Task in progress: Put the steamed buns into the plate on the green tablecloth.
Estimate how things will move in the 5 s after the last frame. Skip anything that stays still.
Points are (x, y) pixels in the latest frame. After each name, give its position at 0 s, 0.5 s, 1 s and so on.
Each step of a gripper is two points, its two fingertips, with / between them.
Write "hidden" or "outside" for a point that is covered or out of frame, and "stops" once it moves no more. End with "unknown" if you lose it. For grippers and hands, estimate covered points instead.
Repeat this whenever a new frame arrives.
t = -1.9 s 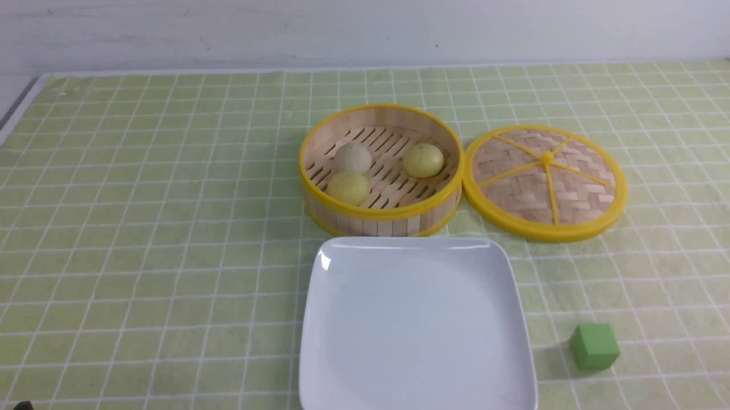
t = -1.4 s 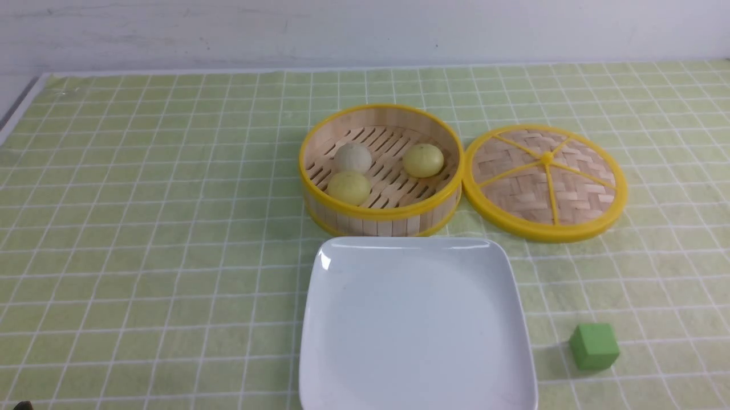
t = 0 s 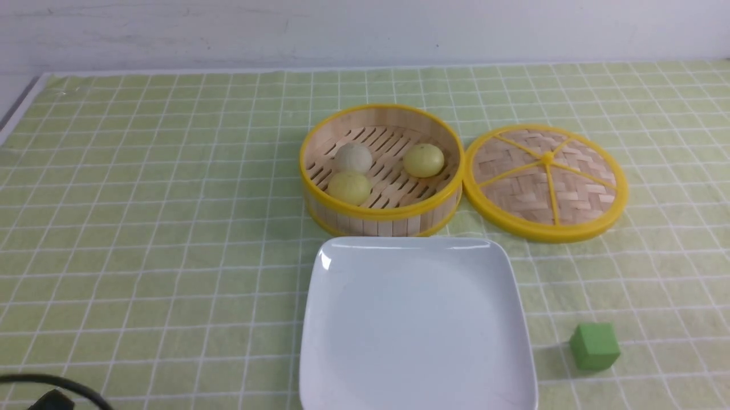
yellow steamed bun: (423, 161) (423, 161) (423, 161) (423, 161) (423, 161) (420, 160) (461, 126) (456, 259) (464, 301) stops
robot's left gripper: outside/(52, 406) (38, 378)/(40, 360) (33, 369)/(33, 369) (84, 325)/(88, 324) (147, 330)/(189, 312) (149, 329)/(191, 310) (155, 335)/(187, 319) (153, 323)/(179, 313) (155, 310)/(168, 305) (151, 255)/(151, 255) (283, 163)/(291, 162)
robot's right gripper: outside outside (648, 348)/(651, 348) (543, 301)/(546, 300) (436, 182)/(454, 176) (407, 159)/(433, 147) (441, 130)/(443, 129) (449, 272)/(455, 271) (461, 256)/(506, 237) (627, 269)/(627, 268) outside

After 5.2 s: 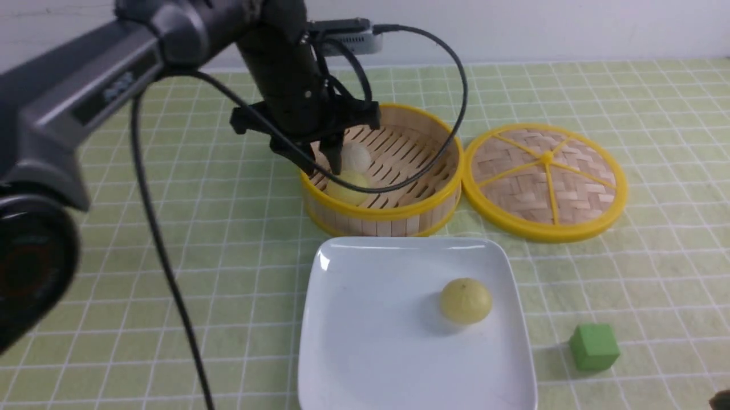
yellow steamed bun: (349, 188) (349, 188) (364, 133) (375, 123) (371, 293) (375, 318) stops
white steamed bun: (354, 159) (354, 159) (354, 159) (354, 159) (354, 159) (354, 159) (354, 159) (356, 162) (352, 133) (336, 68) (344, 305)
robot's left gripper: (311, 169)/(336, 169) (331, 177)/(366, 175) (349, 194)/(355, 194) (364, 84)/(366, 85) (361, 286)/(380, 289) (337, 174)/(378, 175) (327, 125)/(357, 116) (330, 163)/(357, 157) (349, 160)/(351, 160) (329, 20)/(332, 19) (342, 319)/(345, 320)
robot's right gripper: outside (717, 409)/(719, 408) outside/(716, 409) outside/(717, 409) outside/(717, 409) outside outside stops

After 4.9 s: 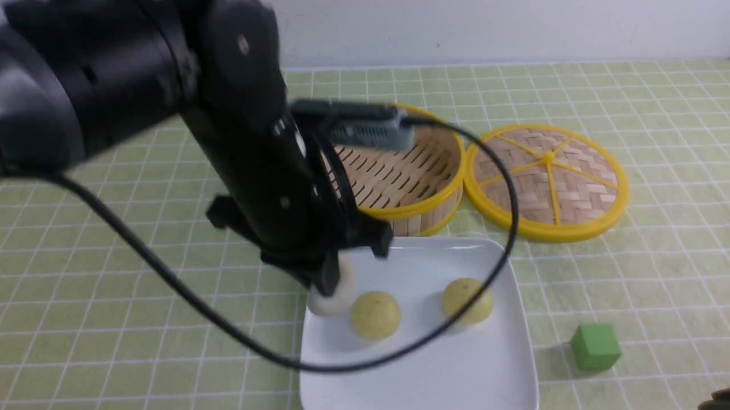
white steamed bun: (332, 287) (391, 377) (412, 371) (427, 372) (437, 379) stops
robot's left gripper: (322, 275)/(325, 275) (384, 370)/(389, 372) (374, 342)/(425, 355) (357, 295)/(398, 311) (360, 258)/(360, 258) (366, 251)/(366, 251) (376, 239)/(378, 240) (372, 238)/(374, 238) (222, 130)/(225, 131) (129, 287)/(132, 288) (221, 332)/(224, 334)
robot's right gripper: outside/(717, 408) outside/(716, 405) outside outside outside outside outside outside stops

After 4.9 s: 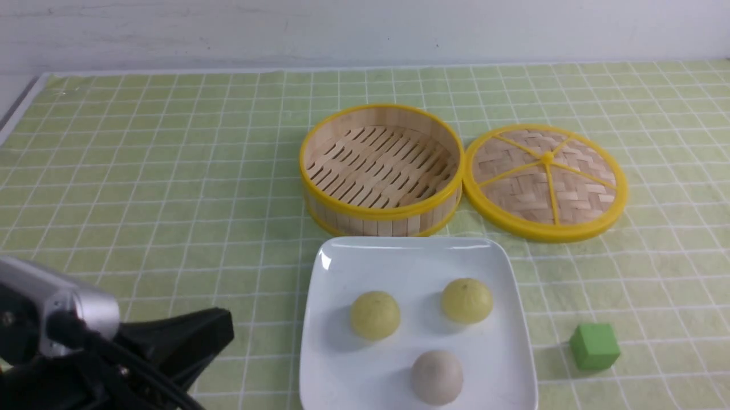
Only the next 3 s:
robot's left gripper: (222, 318)/(226, 320) (183, 350)/(187, 351) (22, 358)/(29, 358) outside stops

